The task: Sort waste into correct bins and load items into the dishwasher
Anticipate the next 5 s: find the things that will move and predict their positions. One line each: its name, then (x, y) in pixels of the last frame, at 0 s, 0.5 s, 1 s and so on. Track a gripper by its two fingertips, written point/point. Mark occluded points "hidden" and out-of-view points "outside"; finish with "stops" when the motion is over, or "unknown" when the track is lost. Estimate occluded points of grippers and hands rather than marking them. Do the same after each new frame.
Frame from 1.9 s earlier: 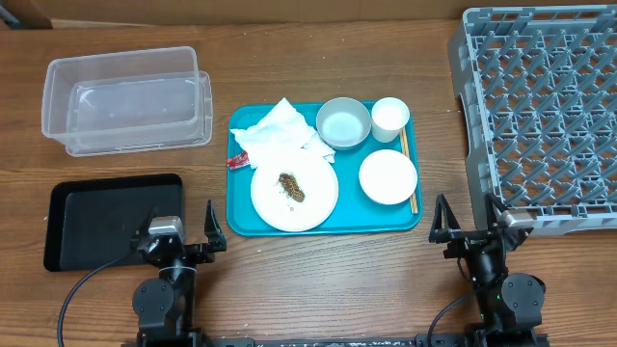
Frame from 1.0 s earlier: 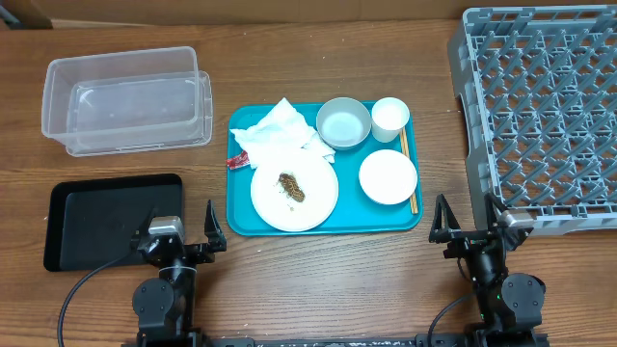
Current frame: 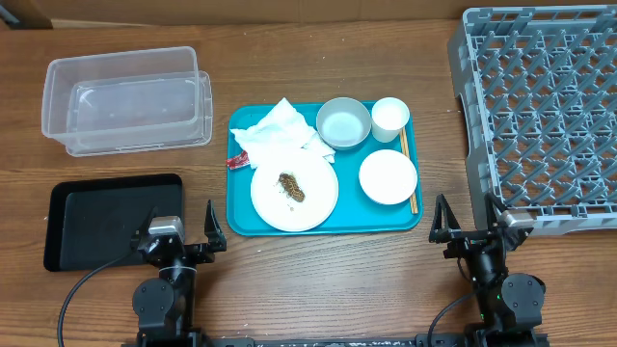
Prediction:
small white bowl: (388, 177) (388, 177) (388, 177) (388, 177) (388, 177) (388, 177) (388, 177) (398, 184) (405, 142) (592, 62) hidden
robot's right gripper: (441, 195)/(487, 193) (441, 195)/(487, 193) (446, 212)/(453, 188) (460, 146)/(493, 154) (368, 150)/(418, 155) (348, 176)/(390, 179) (356, 179)/(374, 180) (373, 187)/(374, 187) (381, 132)/(381, 132) (590, 33)/(590, 33) outside

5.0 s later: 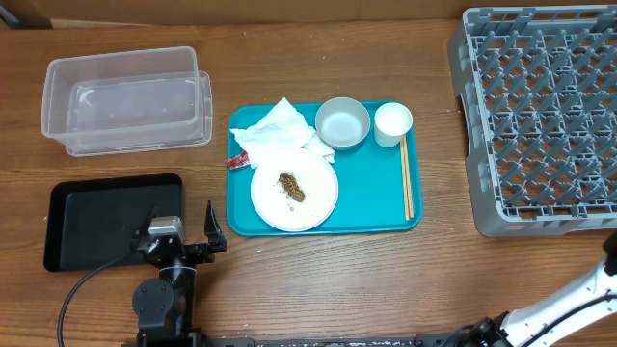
robot's right gripper: outside outside outside outside outside outside outside (461, 64)/(481, 75) (368, 109)/(388, 111) (377, 114)/(391, 116) (378, 123)/(390, 124)

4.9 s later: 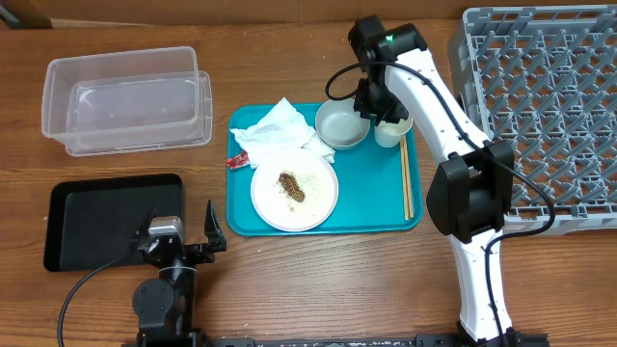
white cup: (392, 124) (400, 129) hidden hidden hidden (614, 62) (615, 78) (615, 98) stops
wooden chopstick: (404, 169) (404, 171) (394, 171) (385, 171) (377, 172) stops
robot's right gripper: (378, 119)/(390, 121) (387, 125)/(387, 125) (492, 36)/(492, 36) outside outside outside outside outside outside outside outside

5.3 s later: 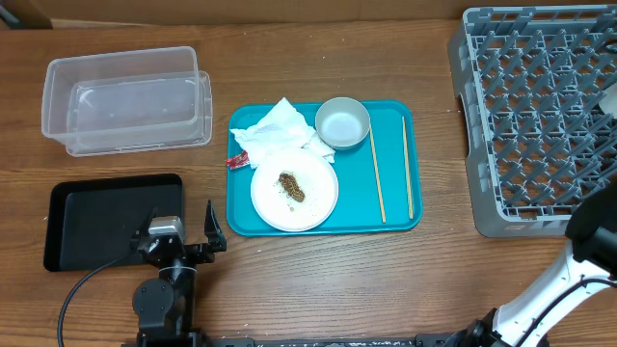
grey bowl: (342, 123) (342, 123) (342, 123) (342, 123) (343, 121) (347, 116) (403, 75) (585, 62) (615, 131) (615, 134) (615, 138)
robot's right gripper: outside outside/(563, 12) (365, 78)/(398, 83) (321, 98)/(343, 102) (312, 112)/(334, 118) (325, 123)/(332, 125) (359, 50)/(359, 50) (602, 35)/(602, 35) outside outside outside

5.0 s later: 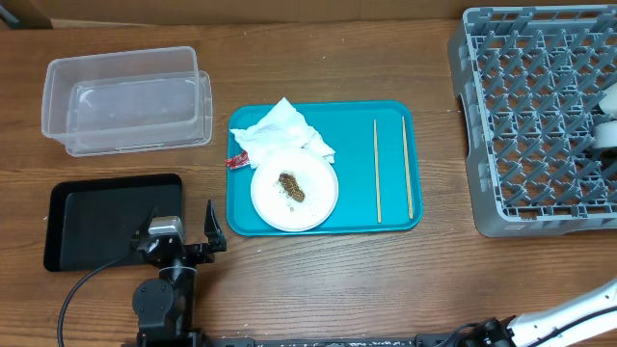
grey bowl: (615, 138) (615, 147) (615, 150) (615, 153) stops
robot's right gripper: outside outside outside outside outside outside outside outside (604, 18)/(614, 52) (425, 107)/(452, 116) (390, 158)/(412, 160)

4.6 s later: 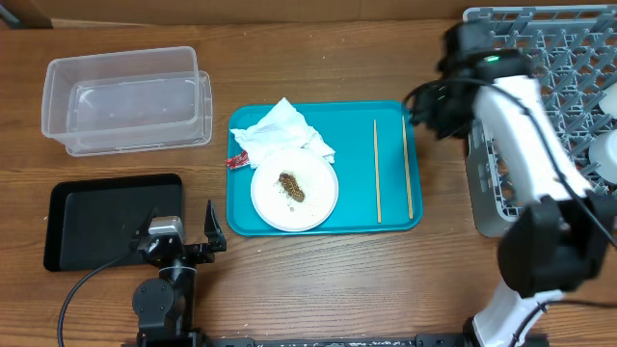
wooden chopstick: (407, 168) (407, 168) (405, 168) (402, 169) (456, 113) (524, 42) (504, 66) hidden hidden hidden hidden
wooden chopstick: (377, 172) (377, 172) (377, 172) (377, 172) (377, 172) (377, 172) (377, 172) (377, 172) (377, 172) (380, 172) (391, 157)
robot's right gripper: (411, 124)/(436, 131) (393, 157)/(414, 158) (395, 153)/(412, 154) (400, 157)/(403, 157) (435, 84)/(435, 84) (530, 18)/(530, 18) (505, 54)/(506, 54) (489, 69)/(502, 70) (399, 100)/(437, 104) (368, 174)/(392, 175) (387, 180)/(388, 180)

